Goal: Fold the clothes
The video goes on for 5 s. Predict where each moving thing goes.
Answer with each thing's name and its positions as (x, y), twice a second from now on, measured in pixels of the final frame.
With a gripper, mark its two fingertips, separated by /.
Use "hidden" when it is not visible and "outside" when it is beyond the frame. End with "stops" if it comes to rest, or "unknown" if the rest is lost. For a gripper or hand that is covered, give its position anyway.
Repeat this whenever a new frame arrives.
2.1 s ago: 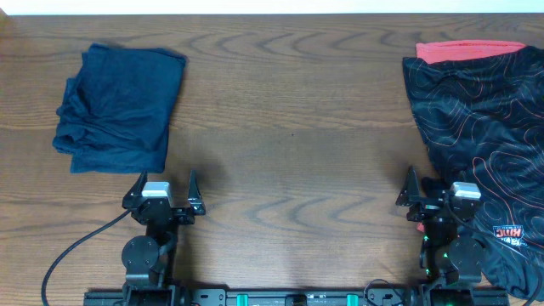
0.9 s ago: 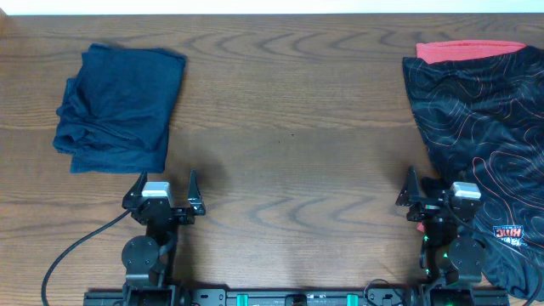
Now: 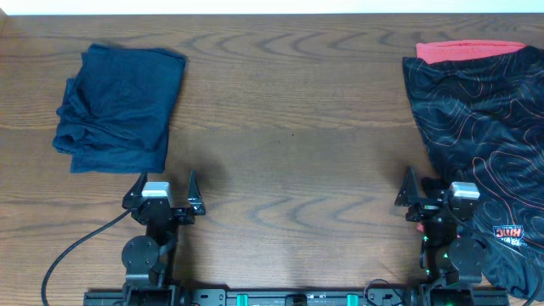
black patterned jersey: (491, 146) (491, 146) (491, 146) (491, 146) (491, 146) (491, 146) (489, 143) (466, 135) (437, 134) (413, 137) (400, 139)
robot's left gripper: (143, 173)/(188, 169) (148, 179)/(190, 172) (142, 165)/(187, 158) (145, 166)/(189, 160) (145, 166)/(189, 160) (145, 166)/(189, 160) (145, 165)/(189, 159) (145, 165)/(189, 158) (144, 164)/(189, 158) (149, 159)/(193, 154) (219, 152)/(255, 151)
robot's right gripper: (410, 168)/(456, 172) (408, 170)/(453, 174) (419, 156)/(467, 165) (412, 180)/(453, 190) (424, 194)/(450, 202) (438, 194)/(438, 194) (437, 149)/(437, 149) (335, 113)/(335, 113) (264, 98)/(264, 98) (306, 101)/(347, 92) (413, 114)/(460, 125)

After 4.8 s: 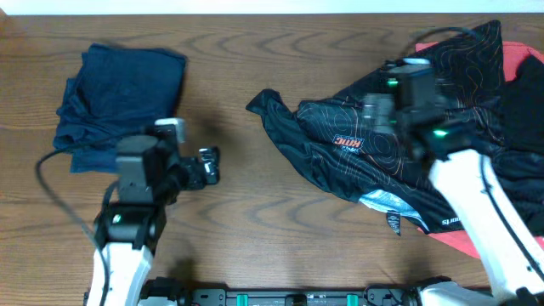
black patterned jersey: (400, 139) (400, 139) (400, 139) (400, 139) (400, 139) (395, 136) (349, 136) (318, 136) (316, 136) (316, 136) (311, 138)
robot's left gripper: (176, 150)/(215, 146) (263, 158)/(296, 159) (304, 177)/(328, 178) (307, 168)/(312, 168) (306, 172)/(323, 171) (291, 174)/(292, 174) (181, 119)/(182, 119) (204, 161)/(236, 147) (286, 197)/(315, 186) (324, 206)/(346, 192) (326, 190)/(326, 189)
robot's right gripper: (375, 103)/(421, 106) (425, 122)/(472, 136) (423, 123)/(470, 137) (423, 126)/(470, 140) (423, 126)/(470, 140) (422, 129)/(469, 143) (421, 131)/(468, 145) (420, 134)/(467, 147) (420, 141)/(467, 154) stops

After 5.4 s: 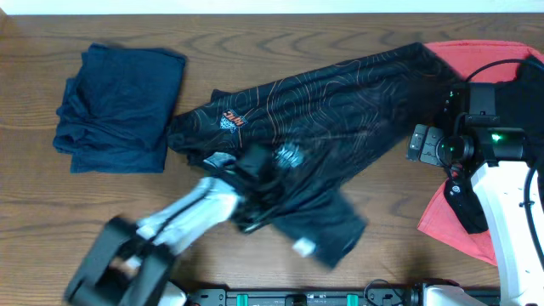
black patterned jersey: (306, 140) (295, 146) (290, 149) stops
coral red garment: (489, 155) (489, 155) (489, 155) (493, 160) (498, 168) (501, 175) (504, 182) stops
plain black garment: (498, 148) (498, 148) (498, 148) (501, 152) (504, 162) (506, 175) (508, 188) stops
robot's left gripper: (267, 219)/(268, 219) (192, 206)/(193, 205) (183, 207)/(184, 206) (184, 199)/(185, 199) stops
robot's right gripper: (417, 146)/(463, 159) (436, 134)/(436, 134) (438, 101)/(438, 101) (450, 97)/(450, 97) outside (488, 92)/(508, 100) (417, 146)/(442, 158) (418, 158)/(438, 174) (416, 151)/(432, 163) (417, 153)/(429, 163) (418, 156)/(418, 156)

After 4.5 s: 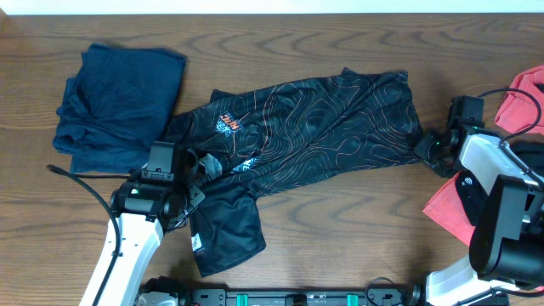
black patterned jersey: (290, 149) (290, 149) (301, 132) (331, 126) (359, 136) (366, 141) (366, 141) (366, 141) (366, 141) (366, 141) (353, 130)
robot's left gripper: (184, 199)/(185, 199) (184, 200)/(185, 199) (185, 163)/(186, 162) (155, 70)/(156, 69) (195, 106)/(207, 102) (280, 132)/(303, 132) (306, 150)/(325, 152) (320, 148)/(338, 152) (313, 144)/(326, 148) (316, 150)/(317, 150) (279, 83)/(280, 84)
robot's right gripper: (417, 153)/(429, 163) (418, 156)/(418, 156) (432, 136)/(432, 136) (528, 65)/(528, 65) (523, 80)/(523, 80) (512, 87)/(512, 87) (513, 88)/(513, 88) (513, 88)/(513, 88) (513, 88)/(513, 88) (513, 88)/(513, 88) (511, 93)/(511, 93)

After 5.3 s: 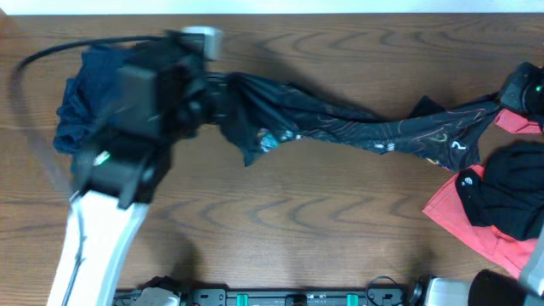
black patterned jersey: (344, 122) (330, 133) (323, 130) (326, 77) (312, 21) (371, 73) (377, 76) stops
robot's left gripper: (220, 67)/(221, 67) (136, 78)/(137, 78) (178, 45)/(179, 45) outside outside (205, 74)/(206, 73) (277, 111)/(298, 110) (307, 118)/(326, 116) (323, 101)/(340, 98) (337, 101)/(351, 97) (340, 97)/(355, 94)
robot's right gripper: (518, 94)/(518, 94) outside (537, 69)/(537, 69) outside outside (521, 70)/(521, 70) (519, 76)/(519, 76) stops

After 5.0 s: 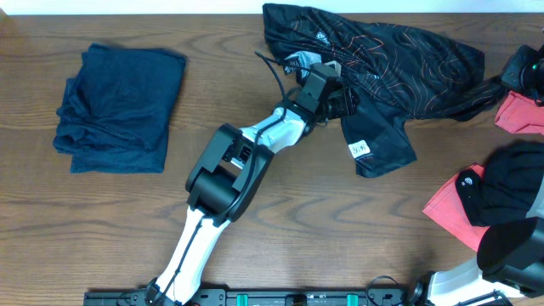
black patterned jersey: (377, 76) (375, 76) (361, 87) (349, 101) (343, 113) (336, 123) (331, 133) (327, 142) (326, 141) (325, 131) (321, 129)
robot's left gripper: (340, 97)/(355, 94) (340, 92)/(340, 92) (282, 112)/(283, 112) (232, 144)/(233, 144) (218, 165)/(219, 165) (207, 171)/(208, 171) (199, 193)/(200, 193) (199, 204)/(200, 204) (207, 170)/(208, 170) (214, 138)/(215, 138) (214, 123)/(215, 123)
robot's right gripper: (516, 78)/(516, 78) (515, 78)/(515, 78) (512, 86)/(512, 86) (508, 127)/(508, 127) (481, 173)/(481, 173) (484, 180)/(484, 180) (486, 189)/(486, 189) (495, 194)/(495, 194) (495, 166)/(495, 166) (478, 143)/(478, 143) (473, 131)/(473, 131)

